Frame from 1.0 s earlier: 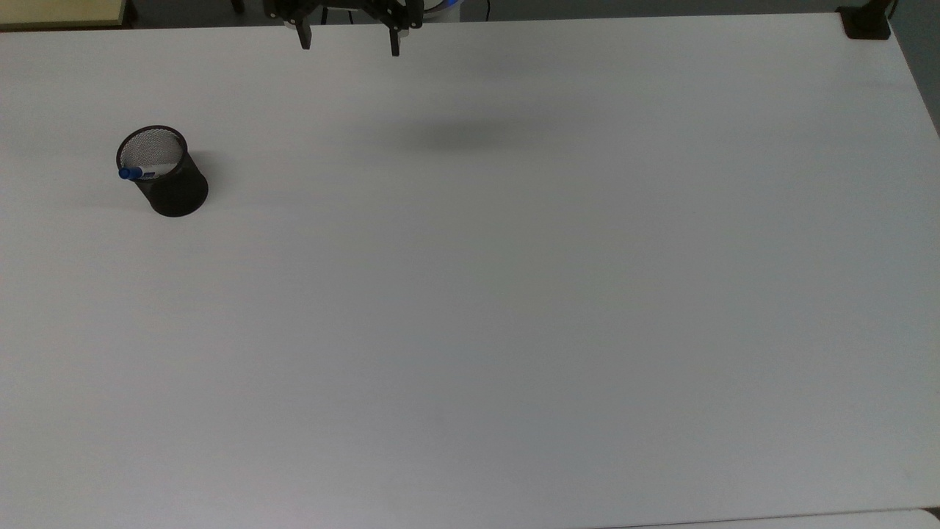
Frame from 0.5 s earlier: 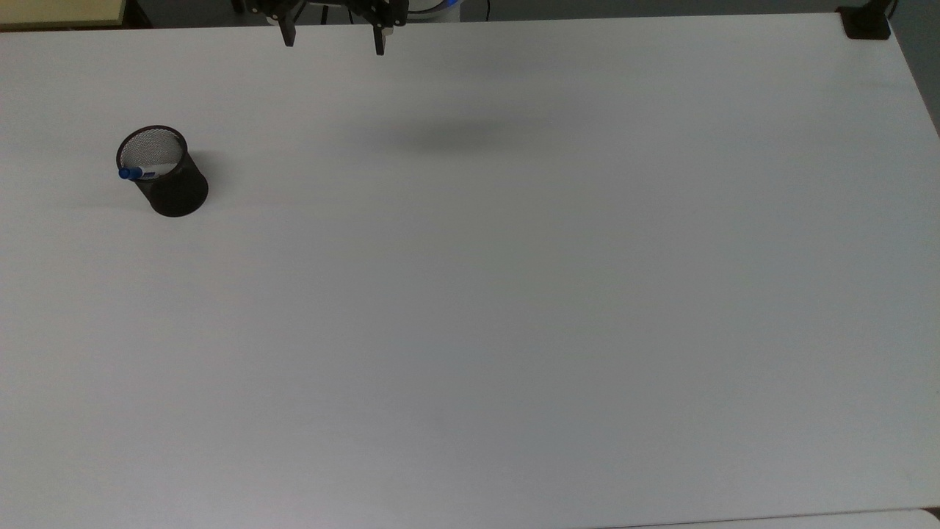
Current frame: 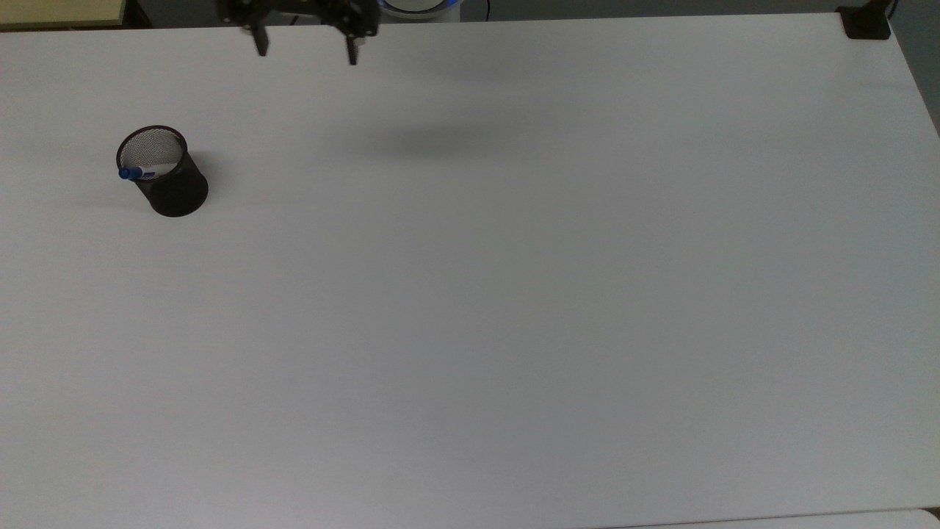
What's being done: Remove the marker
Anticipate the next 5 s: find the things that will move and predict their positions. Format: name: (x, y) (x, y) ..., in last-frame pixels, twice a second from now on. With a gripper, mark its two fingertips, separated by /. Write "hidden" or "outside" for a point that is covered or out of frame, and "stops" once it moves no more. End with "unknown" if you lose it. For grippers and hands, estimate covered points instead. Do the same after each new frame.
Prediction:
white marker with blue cap: (154, 170) (154, 170) (154, 170) (154, 170) (154, 170) (149, 169) (140, 140) (218, 123) (278, 132) (304, 171) (309, 178)
gripper: (265, 52)/(347, 60) (135, 101)/(210, 113) (89, 144)/(142, 153) (101, 164)/(138, 170) (121, 171)/(144, 175) (122, 171)/(136, 173) (98, 127)/(113, 130) (179, 93)/(194, 93) (267, 141)/(280, 140) (281, 176)/(311, 175) (293, 149)/(366, 148)

